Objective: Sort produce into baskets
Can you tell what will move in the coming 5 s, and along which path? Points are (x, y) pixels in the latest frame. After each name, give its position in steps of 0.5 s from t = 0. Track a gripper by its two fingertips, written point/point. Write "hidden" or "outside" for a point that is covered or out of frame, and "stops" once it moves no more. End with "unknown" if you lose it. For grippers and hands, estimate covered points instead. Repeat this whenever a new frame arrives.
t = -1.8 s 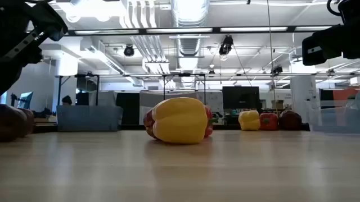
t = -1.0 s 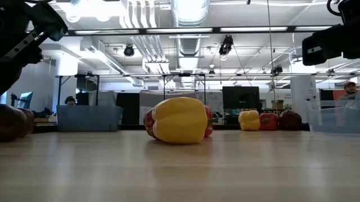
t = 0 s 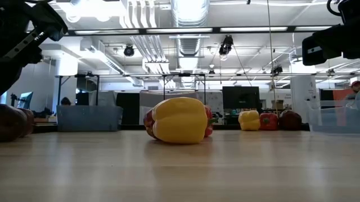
robot's left gripper: (56, 28)/(16, 63) (56, 28)/(16, 63) (66, 1)/(25, 19) outside outside outside outside (112, 37)/(112, 12) (62, 69)/(56, 61) (40, 95)/(30, 98) (15, 118)/(1, 124)

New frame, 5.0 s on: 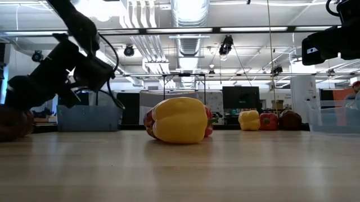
dark red fruit: (20, 122) (34, 112) (51, 104) (74, 107) (97, 111) (105, 115) (105, 120) (108, 120) stops
grey-blue plastic bin: (89, 118) (89, 118) (89, 118) (89, 118) (89, 118) (90, 118) (92, 118) (95, 118) stops
robot's left gripper: (15, 118)/(1, 124) (13, 128)/(5, 133) (78, 95)/(77, 95) (115, 76)/(125, 76) (105, 106)/(119, 105) (106, 115)/(122, 115) (102, 108)/(119, 109) (127, 79)/(140, 73) (83, 86)/(78, 82) (31, 108)/(12, 104) (10, 117)/outside
robot's right gripper: (312, 46)/(311, 46) (312, 46)/(311, 46) (312, 46)/(311, 46) (312, 46)/(311, 46) (312, 46)/(311, 46) (312, 46)/(311, 46) (305, 21)/(304, 21) outside outside outside outside

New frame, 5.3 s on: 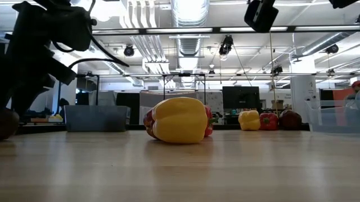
dark brownish fruit: (1, 123) (1, 123) (1, 123) (74, 91) (105, 85) (98, 102) (92, 116) stops
robot's left gripper: (17, 117)/outside (6, 121)/outside (1, 128)/outside (78, 94)/(72, 98) (107, 82)/(121, 80) (91, 105)/(109, 105) (88, 108)/(104, 110) (106, 88)/(121, 81) (129, 46)/(131, 28) (132, 82)/(131, 71) (155, 101)/(167, 94)
robot's right gripper: outside outside (219, 2)/(219, 3) (214, 16)/(214, 16) (210, 16)/(210, 17) (214, 40)/(214, 40) (214, 42)/(214, 43) (213, 46)/(214, 46) (210, 47)/(211, 49) (226, 84)/(229, 86) (222, 80)/(230, 84)

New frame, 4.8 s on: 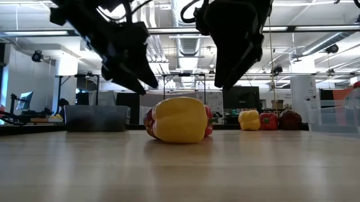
red apple: (160, 122) (160, 122) (157, 122) (146, 102) (115, 99) (93, 105) (92, 108) (96, 112) (94, 117) stops
yellow bell pepper: (180, 121) (180, 121) (185, 120) (188, 120) stops
robot's left gripper: (146, 94)/(156, 87) (161, 109)/(174, 104) (168, 124)/(181, 123) (150, 101)/(159, 101) (104, 92)/(115, 95) (92, 104)/(104, 108) (88, 107)/(100, 113) (95, 94)/(110, 94) (134, 62)/(144, 45) (134, 47)/(142, 20) (123, 34)/(128, 5)
robot's right gripper: (219, 85)/(226, 89) (226, 78)/(234, 83) (227, 79)/(234, 83) (225, 71)/(230, 75) (218, 69)/(225, 71) (216, 68)/(227, 71) (231, 55)/(241, 60) (230, 51)/(240, 55) (198, 68)/(215, 71) (186, 101)/(200, 102) (189, 123)/(203, 121)

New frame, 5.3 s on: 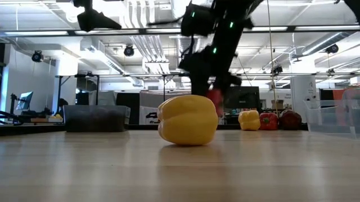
red bell pepper: (209, 104) (287, 61) (307, 82) (327, 102) (337, 116) (330, 117) stops
red bell pepper: (268, 122) (268, 122) (268, 122) (268, 122) (268, 122) (268, 122) (268, 122) (271, 121) (272, 121) (269, 118) (273, 99)
yellow bell pepper: (249, 121) (249, 121) (249, 121) (249, 121) (249, 121) (249, 121) (249, 121) (248, 121) (247, 121) (244, 120) (240, 120)
robot's left gripper: (121, 26)/(123, 0) (122, 16)/outside (121, 17)/outside (120, 17)/outside (122, 6)/outside outside outside outside outside outside outside
robot's right gripper: (195, 104)/(210, 105) (275, 70)/(289, 68) (336, 107)/(350, 94) (317, 112)/(334, 100) (267, 71)/(285, 67) (260, 101)/(272, 96) (258, 112)/(273, 110) (260, 123)/(276, 122) (254, 117)/(271, 117) (266, 122)/(278, 119) (254, 91)/(264, 90)

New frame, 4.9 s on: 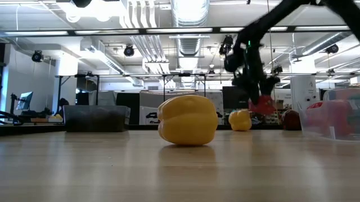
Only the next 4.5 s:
red bell pepper: (262, 105) (319, 74) (343, 81) (346, 113) (346, 119) stops
robot's left gripper: outside (119, 1)/outside (111, 0)/outside outside outside outside outside outside outside outside
robot's right gripper: (256, 103)/(265, 102) (290, 60)/(305, 63) (345, 82)/outside (322, 95)/(352, 97) outside outside outside outside outside (315, 41)/(334, 43)

